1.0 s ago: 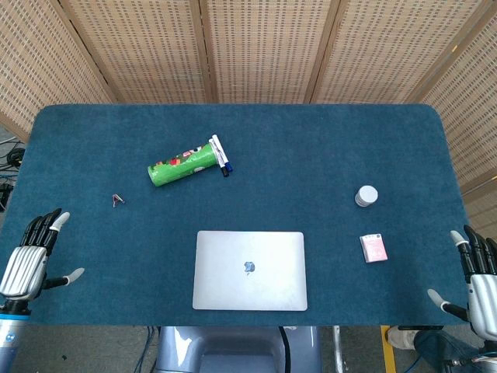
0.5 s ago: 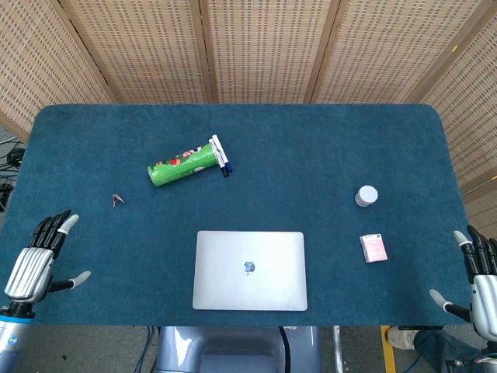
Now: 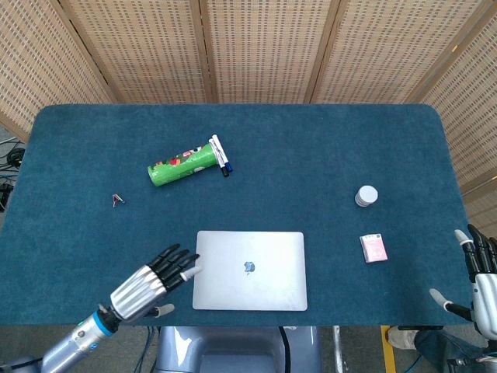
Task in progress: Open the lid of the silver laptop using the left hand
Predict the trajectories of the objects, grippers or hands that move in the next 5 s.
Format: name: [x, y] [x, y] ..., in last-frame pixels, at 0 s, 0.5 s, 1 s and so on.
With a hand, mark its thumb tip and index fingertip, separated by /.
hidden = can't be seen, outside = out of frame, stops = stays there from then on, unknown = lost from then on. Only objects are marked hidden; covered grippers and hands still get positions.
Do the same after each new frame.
silver laptop: [250, 270] [250, 270] [250, 270] [250, 270] [250, 270] [250, 270] [252, 264] [252, 251] [247, 244] stops
left robot hand: [172, 307]/[201, 268] [224, 315]/[261, 293] [250, 316]/[286, 303] [255, 312]/[290, 295] [258, 312]/[293, 294] [258, 309]/[293, 292] [259, 303]/[293, 284] [257, 280]/[289, 259] [250, 257]/[281, 230] [252, 253]/[281, 225] [252, 252]/[282, 224]
right robot hand: [431, 290]/[456, 231] [432, 289]/[456, 229] [432, 288]/[457, 229] [432, 288]/[457, 228] [432, 288]/[457, 228] [431, 288]/[456, 229] [430, 289]/[454, 229] [420, 292]/[437, 235] [378, 301]/[372, 258] [326, 297]/[305, 278] [303, 297]/[285, 278]

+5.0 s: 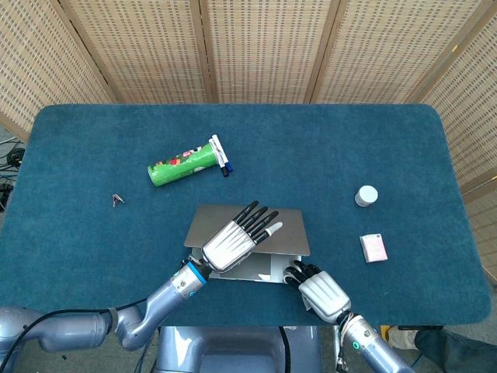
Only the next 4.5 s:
silver laptop: [247, 243] [246, 242] [246, 242] [247, 240] [248, 234] [248, 229] stops
left robot hand: [252, 252]/[282, 224] [250, 249]/[279, 219] [237, 231]/[264, 199] [220, 203]/[244, 170] [222, 190]/[245, 156] [221, 180]/[241, 147] [217, 173]/[237, 139] [208, 170]/[228, 135] [186, 170]/[204, 132] [165, 172]/[179, 129]
right robot hand: [303, 297]/[285, 278] [301, 298]/[285, 282] [308, 299]/[292, 281] [309, 297]/[294, 279] [310, 297]/[294, 278] [309, 299]/[292, 281] [310, 299]/[293, 281] [309, 299]/[293, 281] [315, 290]/[298, 271] [323, 278]/[304, 258]

